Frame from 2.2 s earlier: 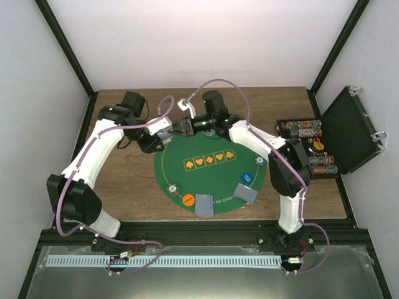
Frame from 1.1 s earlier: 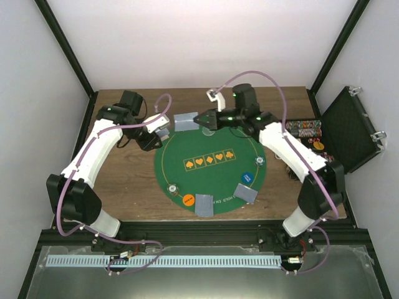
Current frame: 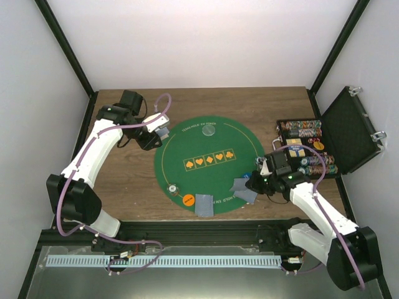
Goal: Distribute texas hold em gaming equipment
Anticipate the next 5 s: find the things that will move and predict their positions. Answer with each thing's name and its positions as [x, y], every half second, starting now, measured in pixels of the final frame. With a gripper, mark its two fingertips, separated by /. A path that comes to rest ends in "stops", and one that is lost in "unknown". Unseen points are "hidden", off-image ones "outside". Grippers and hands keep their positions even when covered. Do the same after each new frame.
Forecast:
deck of blue-backed cards: [160, 133] [160, 133] [161, 134] [167, 139] [168, 138] [168, 137] [167, 137] stops
four of spades card: [160, 132] [160, 132] [162, 133] [167, 139] [169, 137] [168, 137] stops
robot's left gripper: [155, 138]/[161, 145] [156, 138]/[161, 145] [156, 139]/[161, 146] [164, 146]/[168, 154] [166, 144]/[169, 151] [165, 143]/[169, 151] stops
robot's right gripper: [247, 184]/[247, 184] [244, 185]/[255, 191] [239, 161]/[257, 167] [197, 118]/[202, 117] [174, 135]/[176, 133] [171, 132]/[174, 131] [174, 133]/[176, 132] [173, 132]/[175, 131] [167, 133]/[172, 132] [172, 129]/[175, 128] [168, 130]/[172, 128]

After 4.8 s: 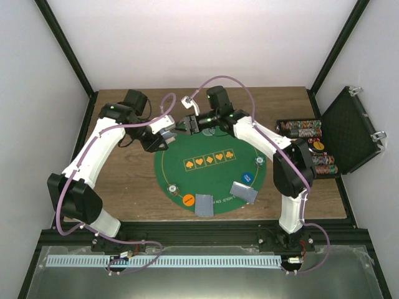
deck of blue-backed cards: [166, 135] [165, 134] [165, 134] [164, 134] [162, 133] [157, 128] [152, 126] stops
four of spades card: [167, 134] [167, 133] [167, 133] [170, 131] [177, 127] [186, 118] hidden hidden [179, 166] stops
robot's left gripper: [163, 141]/[167, 148] [163, 142]/[167, 148] [162, 140]/[166, 147] [160, 141]/[165, 148] [159, 141]/[164, 147] [150, 137]/[156, 143] [145, 135]/[151, 141] stops
robot's right gripper: [170, 131]/[175, 129] [167, 131]/[171, 130] [172, 130]/[173, 129] [176, 129]/[177, 129] [183, 125]/[183, 125] [202, 109]/[202, 109] [187, 144]/[187, 144] [185, 168]/[185, 168] [180, 170]/[180, 170] [179, 172]/[179, 172] [179, 176]/[180, 170]

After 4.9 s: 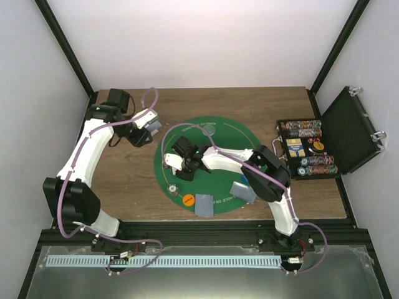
deck of blue-backed cards: [152, 126] [152, 126] [158, 131] [164, 137] [165, 137] [164, 137] [163, 136] [158, 132] [154, 128] stops
red diamonds number card: [152, 125] [153, 125] [159, 131] [166, 136] [166, 136] [166, 135] [170, 132] [183, 120] hidden hidden hidden
robot's left gripper: [145, 135]/[151, 141] [146, 135]/[152, 141] [158, 144]/[162, 151] [161, 145]/[165, 152] [161, 145]/[165, 152] [161, 144]/[165, 151] [160, 144]/[164, 151] [155, 140]/[159, 147] [148, 137]/[154, 143] stops
robot's right gripper: [179, 175]/[180, 170] [176, 164]/[180, 152] [184, 125]/[191, 117] [170, 133]/[173, 128] [169, 134]/[172, 132] [172, 132]/[174, 131] [177, 129]/[177, 129] [192, 117]/[192, 117] [202, 122]/[202, 122] [198, 154]/[198, 154] [196, 168]/[196, 168]

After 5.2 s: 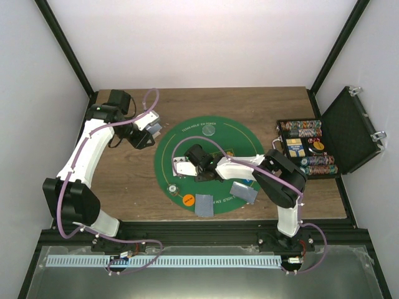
deck of blue-backed cards: [153, 128] [153, 128] [152, 128] [155, 132] [160, 137] [162, 137] [161, 136] [161, 136] [161, 135] [159, 135] [154, 131]
queen face card: [153, 127] [153, 127] [153, 127] [156, 132] [161, 136] [163, 136] [163, 135] [164, 134] [165, 133] [180, 118] [206, 130]
robot's left gripper: [148, 138]/[153, 143] [147, 138]/[153, 143] [147, 138]/[153, 143] [150, 141]/[155, 147] [158, 147]/[162, 154] [159, 146]/[163, 153] [158, 145]/[162, 151] [158, 144]/[162, 151] [157, 143]/[162, 150] [156, 143]/[160, 150] [151, 140]/[156, 146]
robot's right gripper: [196, 168]/[196, 168] [195, 169]/[195, 169] [194, 172]/[194, 166] [189, 127]/[199, 109] [173, 126]/[176, 122] [163, 133]/[166, 129] [163, 135]/[167, 132] [167, 132]/[170, 130] [170, 129]/[170, 129] [186, 115]/[186, 115] [210, 137]/[210, 137]

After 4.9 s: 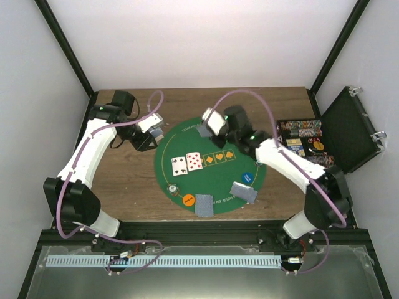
queen face card: [206, 130] hidden [208, 157] stops
robot's right gripper: [208, 128]/[208, 128] [212, 157]/[212, 157] [209, 162]/[209, 162] [208, 163]/[208, 160] [204, 169]/[206, 155] [184, 121]/[189, 115] [163, 128]/[166, 127] [160, 132]/[163, 131] [160, 132]/[164, 130] [162, 131]/[167, 129] [162, 129]/[166, 127]

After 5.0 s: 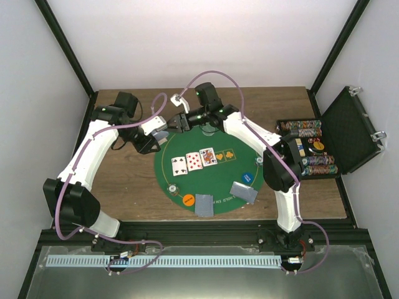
blue-backed playing card: [158, 133] [158, 133] [158, 133] [158, 133] [158, 133] [164, 130] [184, 123] [213, 125] [223, 148] [229, 163] [228, 159]
robot's right gripper: [162, 129]/[165, 127] [161, 128]/[164, 126] [164, 127]/[166, 125] [161, 127]/[164, 125] [164, 127]/[164, 127] [170, 125]/[170, 125] [188, 113]/[188, 113] [225, 128]/[225, 128] [230, 155]/[230, 155] [225, 155]/[225, 155] [220, 153]/[220, 153]

